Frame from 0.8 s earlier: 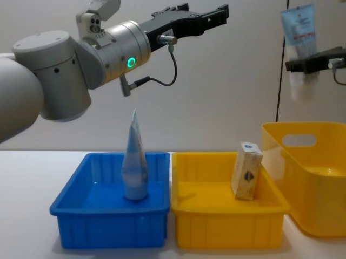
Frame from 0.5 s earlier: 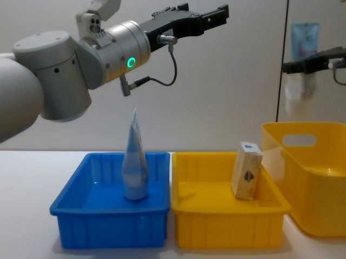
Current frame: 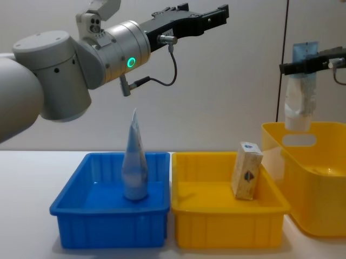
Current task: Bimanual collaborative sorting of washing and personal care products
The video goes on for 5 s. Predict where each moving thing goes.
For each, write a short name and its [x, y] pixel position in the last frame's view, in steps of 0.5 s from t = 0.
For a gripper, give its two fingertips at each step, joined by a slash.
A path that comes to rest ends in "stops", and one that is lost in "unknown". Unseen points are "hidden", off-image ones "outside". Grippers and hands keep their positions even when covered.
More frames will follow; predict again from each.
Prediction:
left gripper: [225, 11]/[184, 9] [225, 11]/[184, 9] [225, 11]/[184, 9] [225, 11]/[184, 9] [225, 11]/[184, 9] [225, 11]/[184, 9] [225, 11]/[184, 9] [222, 16]/[181, 12] [206, 36]/[165, 31] [187, 63]/[145, 55] [166, 93]/[122, 81]

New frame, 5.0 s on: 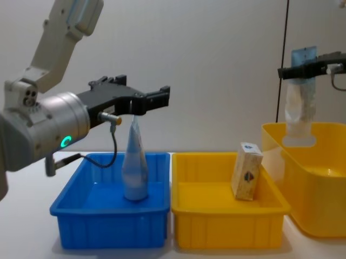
blue and white squeeze tube: [301, 92] [299, 104] [298, 116] [300, 124] [303, 133] [308, 141] [315, 150] [322, 157] [322, 163] [321, 179] [313, 190]
tall yellow basket with handle slots: [316, 177] [316, 177] [316, 177] [316, 178] [315, 179] [314, 180] [313, 182] [313, 184] [313, 189] stops
left gripper: [166, 93]/[122, 81] [149, 119]/[102, 103] [144, 126]/[95, 108] stops
right gripper: [279, 73]/[288, 71] [277, 86]/[286, 83] [277, 97]/[286, 94] [281, 104]/[290, 101] [285, 112]/[295, 109] [288, 119]/[300, 115] [290, 123]/[306, 120] [293, 127]/[314, 124] [301, 124]/[331, 122] [304, 122]/[344, 123] [304, 122]/[345, 124]

